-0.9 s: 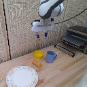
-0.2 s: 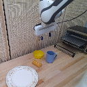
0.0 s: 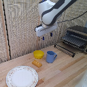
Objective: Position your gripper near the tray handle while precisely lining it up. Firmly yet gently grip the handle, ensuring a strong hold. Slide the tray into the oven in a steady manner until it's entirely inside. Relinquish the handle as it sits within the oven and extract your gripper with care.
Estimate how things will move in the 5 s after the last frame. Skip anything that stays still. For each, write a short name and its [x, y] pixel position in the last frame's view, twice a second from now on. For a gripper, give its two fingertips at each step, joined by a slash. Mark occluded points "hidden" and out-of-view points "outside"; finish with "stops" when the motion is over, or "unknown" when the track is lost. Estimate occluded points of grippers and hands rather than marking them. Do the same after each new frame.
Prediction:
gripper: [51, 36]/[44, 39] [54, 36]/[48, 41] [57, 37]/[52, 42] [60, 38]/[55, 44] [62, 38]/[58, 44] [66, 37]/[62, 43] [69, 37]/[65, 43] [69, 38]/[66, 43] [69, 39]/[67, 43] [68, 42]/[68, 42] [68, 42]/[68, 42]

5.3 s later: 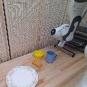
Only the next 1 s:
gray ribbed metal tray: [76, 39] [78, 38] [80, 37]
gripper: [69, 41]/[69, 41] [70, 41]/[70, 41] [74, 40]/[74, 40]

